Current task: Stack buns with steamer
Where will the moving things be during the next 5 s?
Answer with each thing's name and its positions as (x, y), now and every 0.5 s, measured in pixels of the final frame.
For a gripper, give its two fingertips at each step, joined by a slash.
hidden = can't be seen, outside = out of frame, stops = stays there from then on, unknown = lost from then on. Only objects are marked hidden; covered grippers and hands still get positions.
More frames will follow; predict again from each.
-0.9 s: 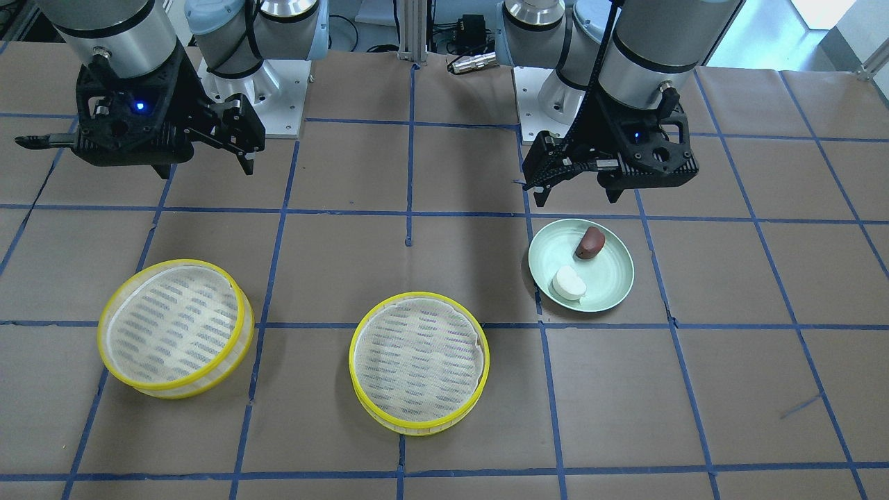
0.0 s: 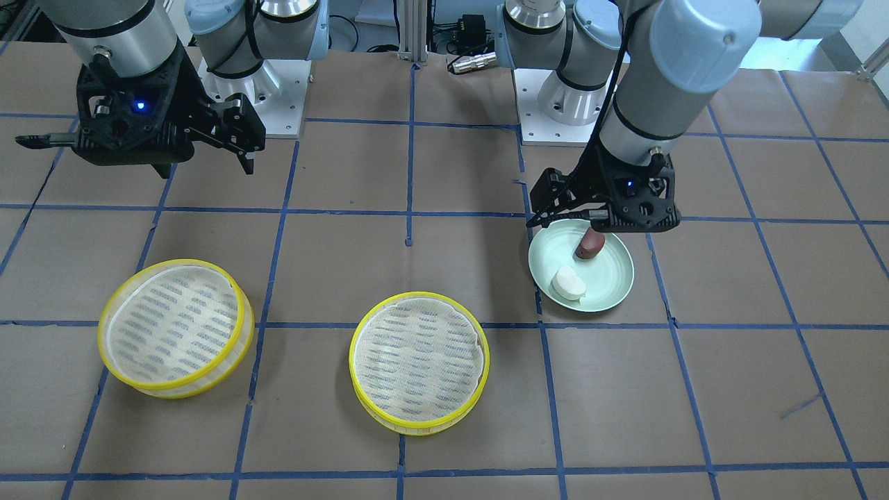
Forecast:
white bun: (568, 283) (568, 283) (568, 283) (568, 283) (568, 283) hidden hidden hidden hidden (443, 331) (443, 331)
robot's left gripper: (607, 221)/(548, 222) (612, 264)/(563, 267) (592, 276)/(550, 279) (581, 278)/(549, 280) (574, 278)/(569, 278) (534, 294)/(530, 295) (464, 346)/(444, 350) (476, 331)/(428, 341) (511, 315)/(461, 322) (626, 261)/(574, 258) (636, 247)/(589, 238)
robot's right gripper: (248, 169)/(173, 173) (247, 170)/(172, 174) (247, 170)/(172, 174) (248, 169)/(172, 173) (247, 169)/(172, 173) (247, 169)/(172, 173) (246, 169)/(171, 173) (246, 171)/(171, 175) (186, 218)/(113, 217) (144, 306)/(79, 307) (133, 315)/(76, 318)

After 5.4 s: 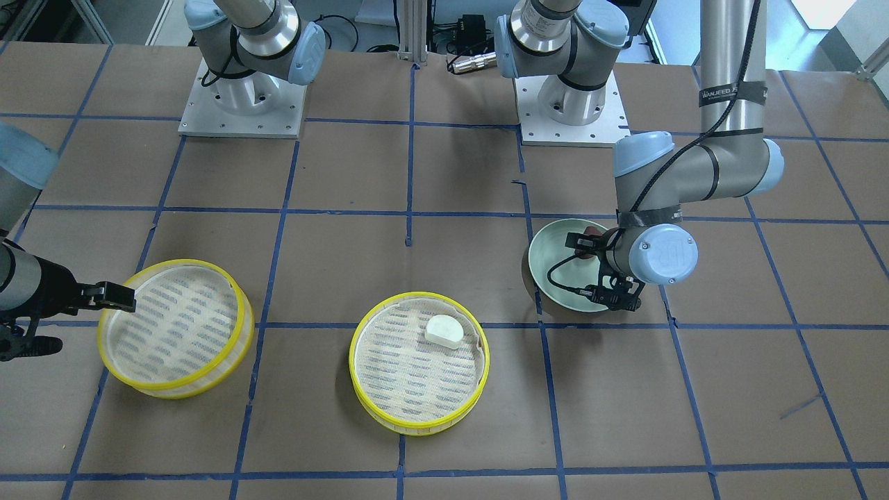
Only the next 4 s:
brown bun: (590, 243) (590, 243) (566, 261) (524, 293) (474, 319) (422, 343) (409, 357) (425, 361) (441, 365)
robot's left gripper: (623, 251)/(579, 241) (600, 248)/(578, 243) (578, 255)/(572, 254) (541, 298)/(536, 299) (447, 351)/(441, 352) (438, 346)/(401, 355) (446, 342)/(397, 354) (451, 345)/(402, 356) (467, 354)/(417, 362)
robot's right gripper: (133, 307)/(79, 309) (132, 320)/(80, 323) (120, 324)/(101, 325) (99, 331)/(94, 332) (99, 332)/(94, 332) (106, 329)/(101, 329) (125, 326)/(119, 326) (126, 327)/(121, 327) (115, 320)/(110, 319)

